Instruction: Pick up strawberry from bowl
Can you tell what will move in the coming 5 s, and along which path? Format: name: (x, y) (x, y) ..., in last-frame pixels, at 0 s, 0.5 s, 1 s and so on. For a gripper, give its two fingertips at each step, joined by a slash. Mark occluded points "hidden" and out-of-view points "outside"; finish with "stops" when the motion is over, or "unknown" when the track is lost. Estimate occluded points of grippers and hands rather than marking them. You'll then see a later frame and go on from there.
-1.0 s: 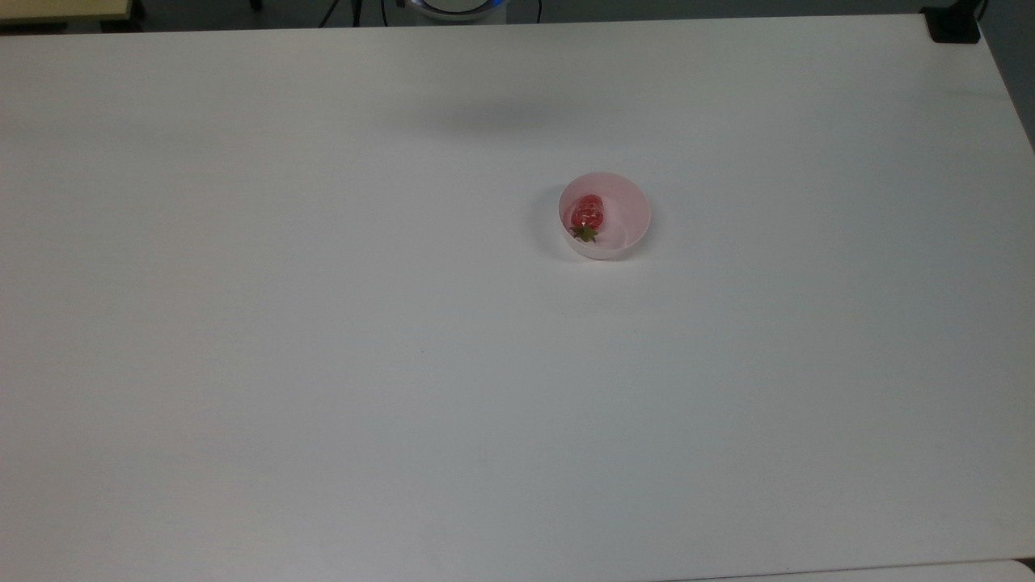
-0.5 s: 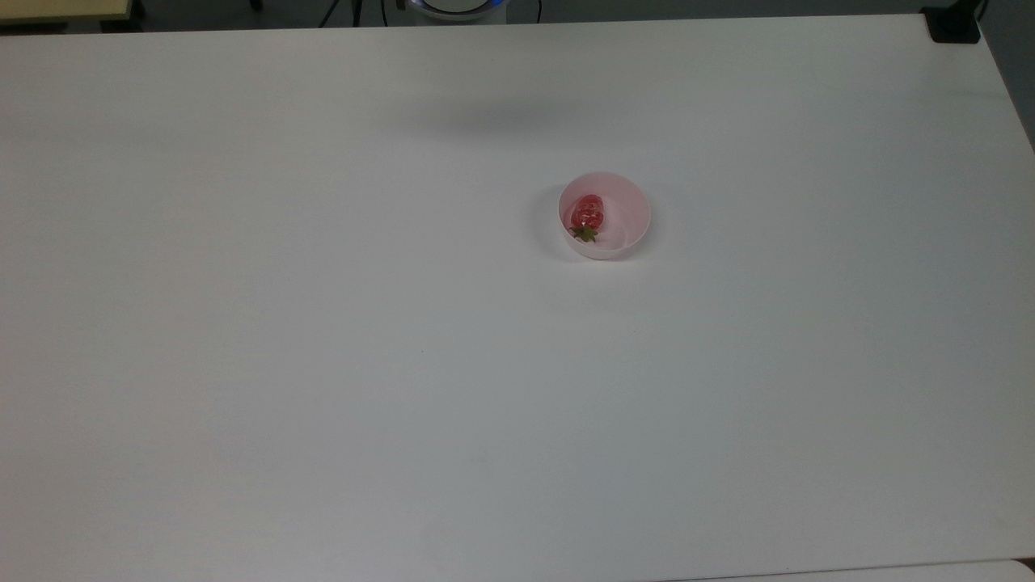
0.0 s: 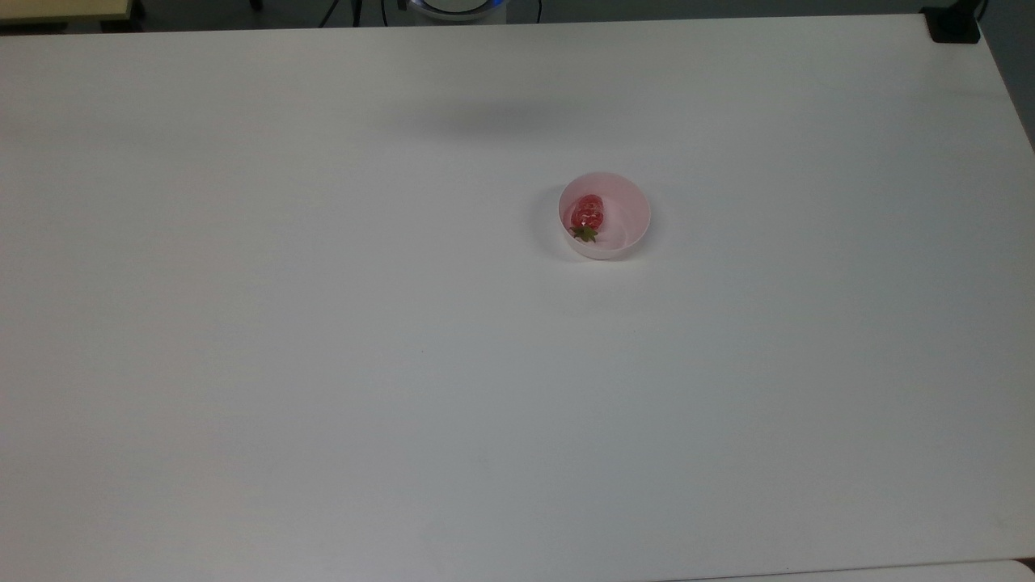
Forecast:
red strawberry: (587, 218) (587, 218) (587, 218) (587, 218) (587, 218) (591, 220) (596, 222) (584, 204) (501, 138) (453, 150) (433, 132)
black two-finger robot gripper: outside (371, 51)/(470, 44) (511, 148)/(594, 149) (547, 200)/(618, 204) (565, 218)/(623, 222) (571, 224)/(615, 228) (576, 227)/(611, 231) (561, 211)/(595, 215) (480, 140)/(514, 143) (427, 137)/(480, 142) (387, 109)/(464, 124)

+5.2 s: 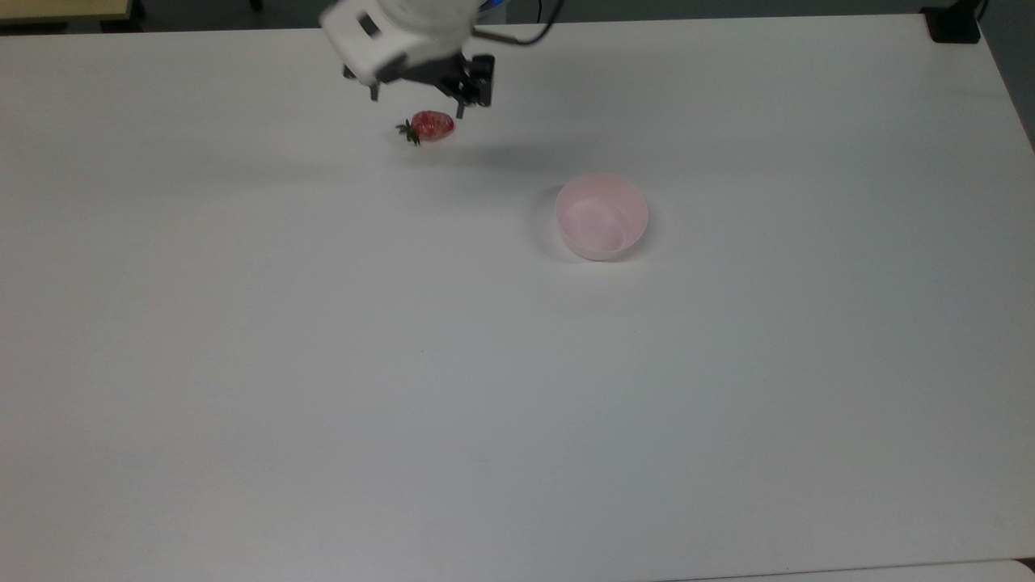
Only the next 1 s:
black two-finger robot gripper: (374, 100)/(459, 118) (287, 24)/(381, 53) (275, 16)/(372, 44)

